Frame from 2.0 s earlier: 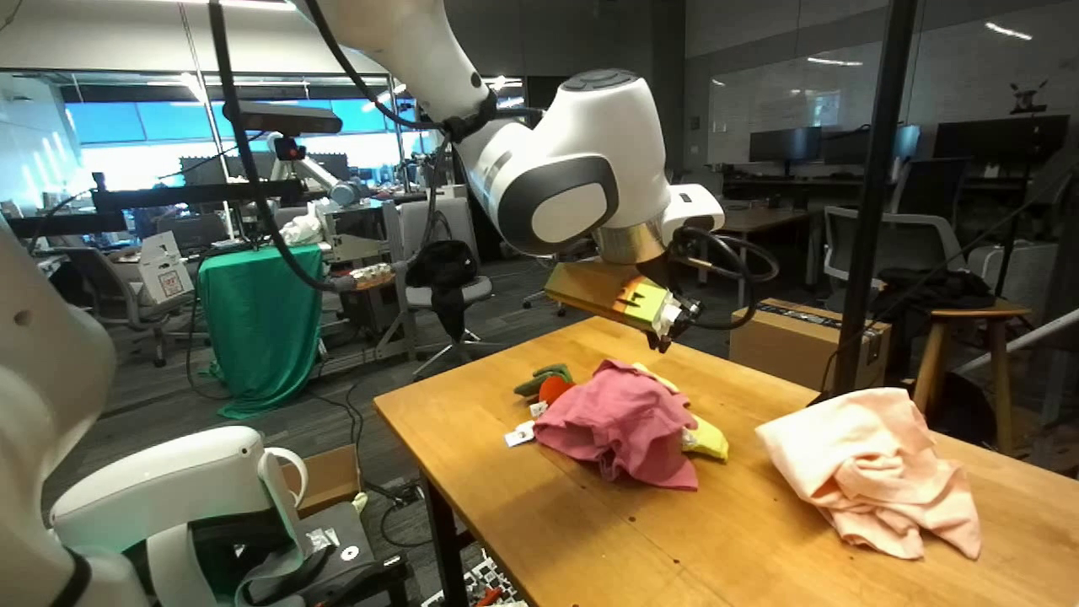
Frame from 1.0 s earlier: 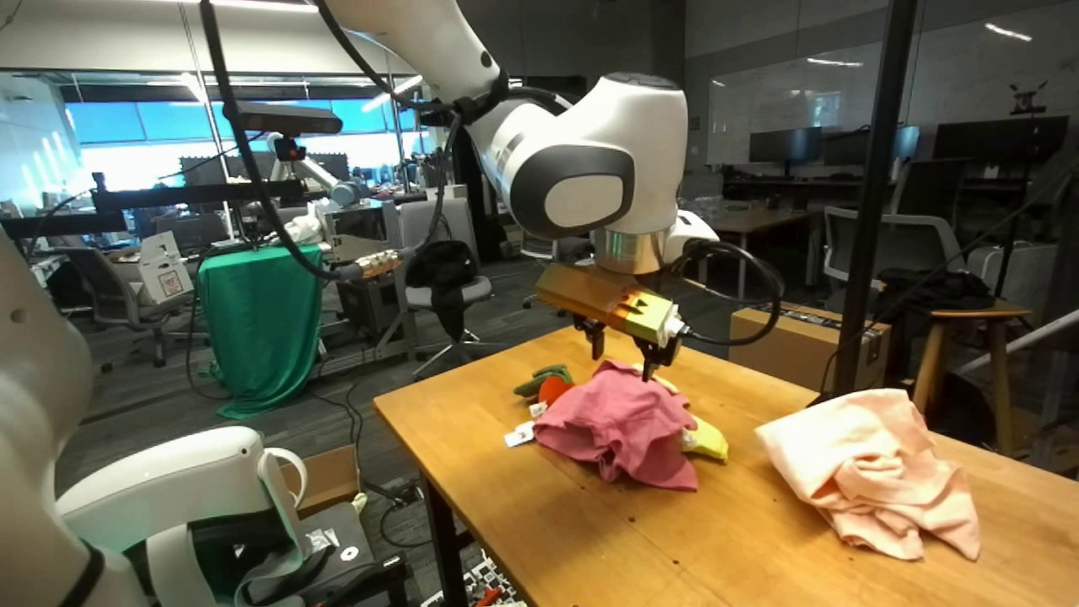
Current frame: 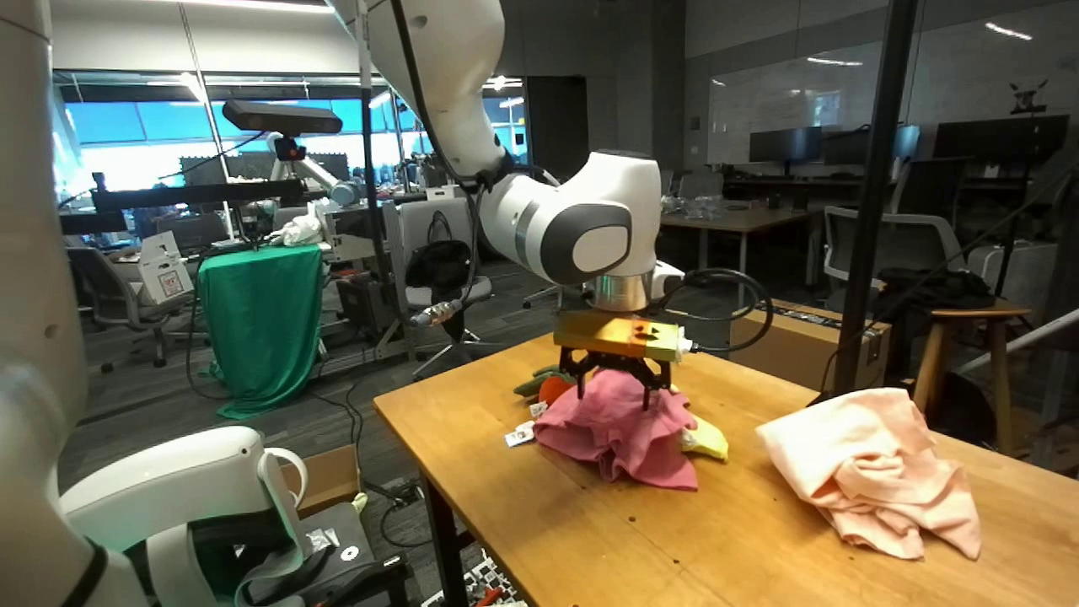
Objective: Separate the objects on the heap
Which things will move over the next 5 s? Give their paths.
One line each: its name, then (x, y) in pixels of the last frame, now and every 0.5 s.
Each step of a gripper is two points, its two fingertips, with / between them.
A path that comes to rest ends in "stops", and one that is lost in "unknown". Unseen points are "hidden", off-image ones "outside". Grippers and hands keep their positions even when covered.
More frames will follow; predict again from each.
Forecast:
pink cloth: (619, 427) (620, 432) (622, 437) (623, 438) (630, 442) (659, 460) (658, 482) (632, 492) stops
yellow cloth: (674, 418) (674, 421) (674, 423) (674, 423) (678, 424) (690, 431) (701, 452) (698, 466) stops
gripper: (643, 405)/(583, 396) (659, 418)/(600, 412) (658, 432)/(600, 425) (649, 439)/(609, 434) (640, 443)/(634, 443) (675, 458)/(667, 456) (669, 482)/(662, 480) (636, 498)/(627, 495) (650, 497)/(612, 482) (673, 439)/(607, 422) (658, 398)/(594, 396)

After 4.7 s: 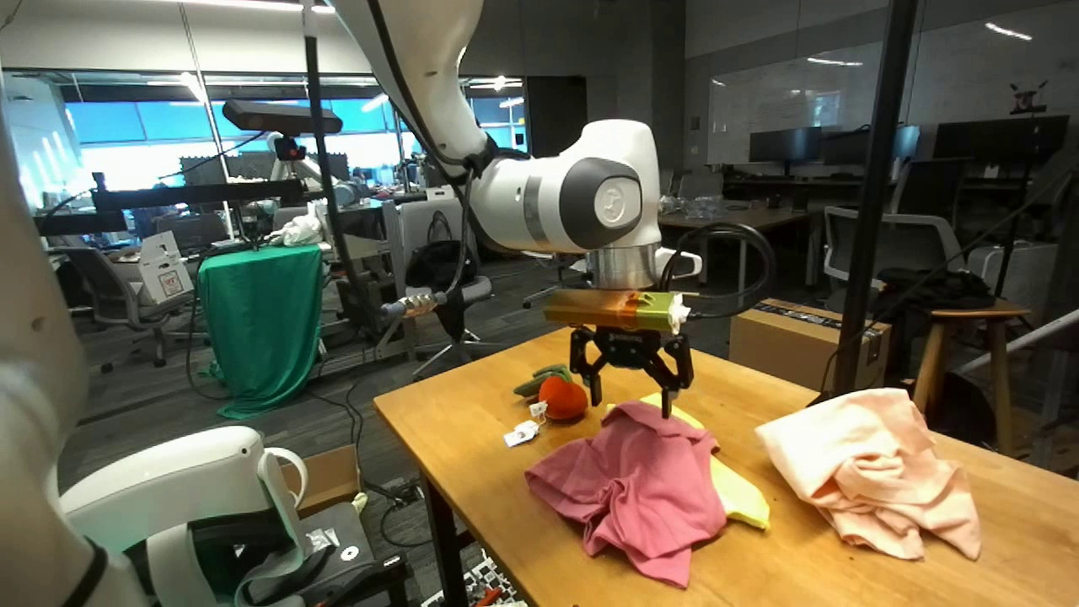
gripper: (665, 415)/(600, 404) (646, 395)/(583, 396) (620, 395)/(562, 395) (611, 382)/(557, 384) (609, 380)/(557, 381) (602, 373)/(552, 369) (588, 375)/(540, 365) (582, 391)/(534, 378) (577, 401)/(535, 389) (563, 401)/(548, 397) (563, 398)/(553, 396)

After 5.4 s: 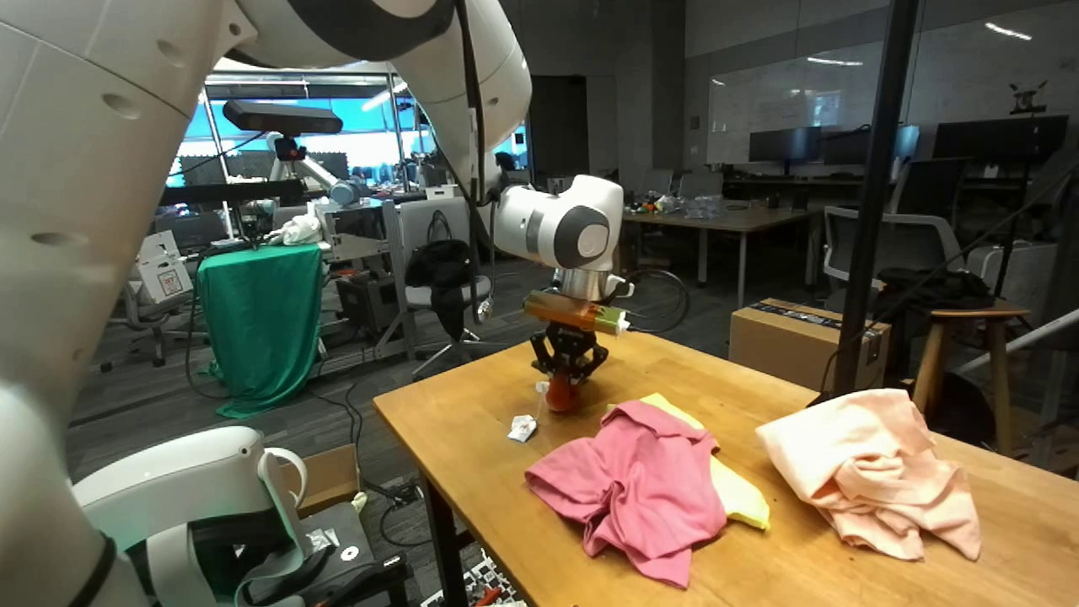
red plush radish with green leaves: (563, 384) (582, 353) (614, 316) (654, 285) (670, 294) (664, 320) (650, 367) (655, 432) (683, 500) (704, 555) (733, 584)
gripper: (566, 394)/(556, 391) (584, 365)/(574, 362) (615, 323)/(605, 322) (652, 292)/(642, 292) (663, 303)/(654, 303) (647, 327)/(638, 327) (623, 376)/(615, 373) (624, 447)/(617, 441) (652, 515)/(644, 505) (667, 579)/(658, 566) outside/(684, 604)

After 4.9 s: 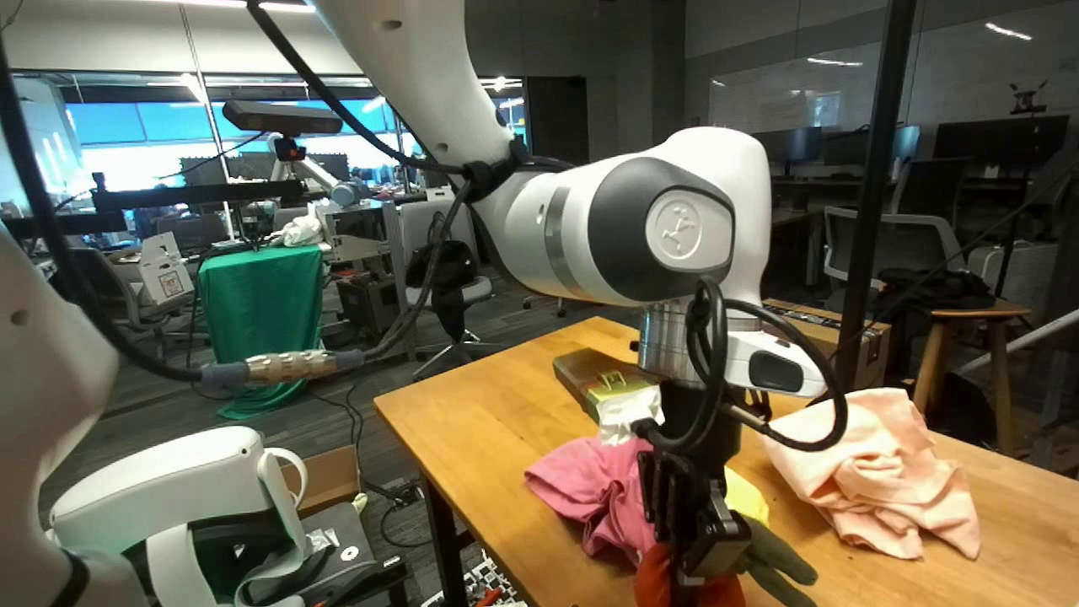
red plush radish with green leaves: (717, 578) (778, 597) (809, 600) (809, 600) hidden hidden hidden (799, 599) stops
gripper: (681, 605)/(671, 592) outside outside outside outside outside/(714, 585) (745, 543)/(681, 482) (701, 477)/(631, 441) (692, 444)/(617, 435) (698, 433)/(627, 445) (690, 396)/(629, 412)

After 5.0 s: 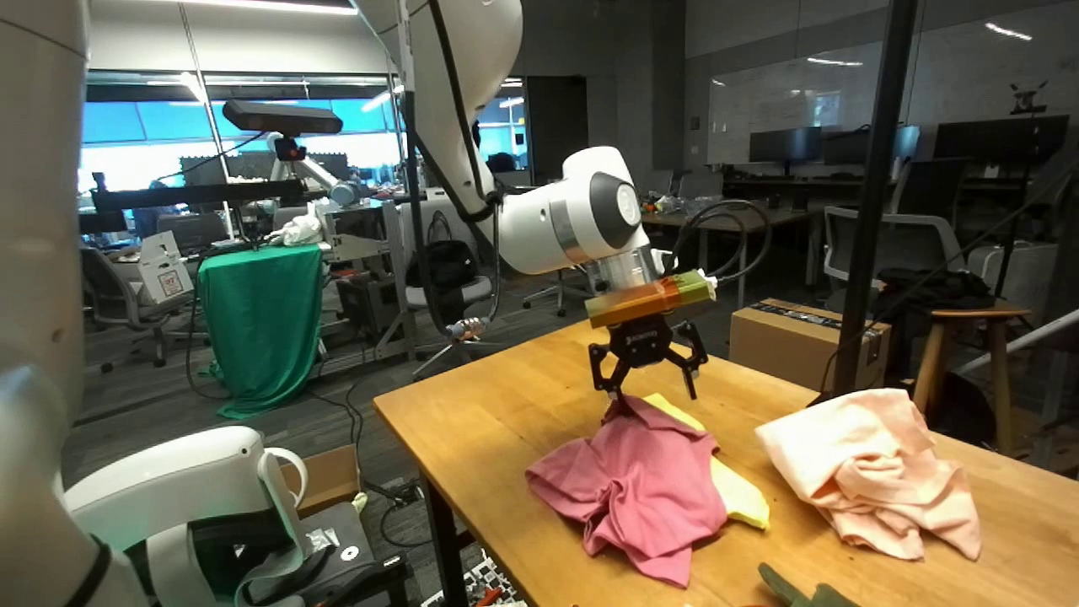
gripper: (690, 396)/(629, 412) (674, 392)/(618, 406) (651, 364)/(598, 375) (646, 369)/(591, 374) (649, 395)/(594, 396) (652, 411)/(597, 411) (655, 424)/(600, 423) (655, 429)/(600, 428) (648, 432)/(617, 432) (640, 429)/(633, 429) (640, 418)/(634, 418)

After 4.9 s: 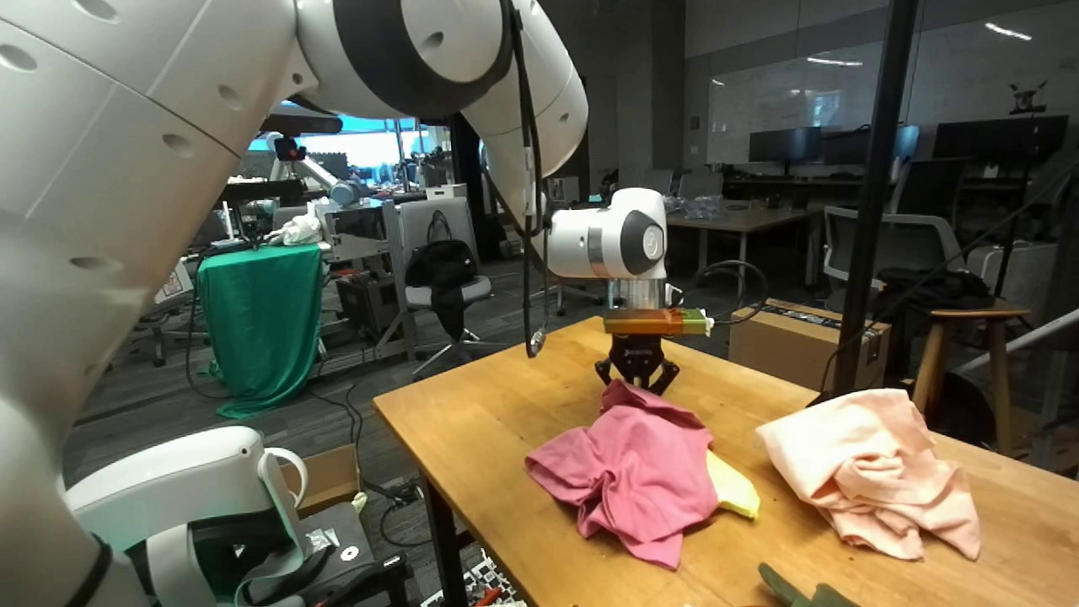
pink cloth: (632, 467) (625, 443) (615, 408) (612, 397) (615, 402) (619, 409) (623, 416) stops
yellow cloth: (695, 460) (682, 434) (663, 395) (651, 363) (652, 333) (656, 306) (660, 279) (650, 270) (635, 268) (620, 267) (602, 290)
gripper: (640, 421)/(634, 421) (635, 387)/(629, 387) (625, 338)/(620, 339) (626, 309)/(620, 310) (642, 284)/(636, 284) (656, 244)/(650, 245) (659, 220)/(653, 221) (651, 221)/(646, 221) (643, 215)/(638, 215) (625, 219)/(620, 219) (608, 246)/(603, 246)

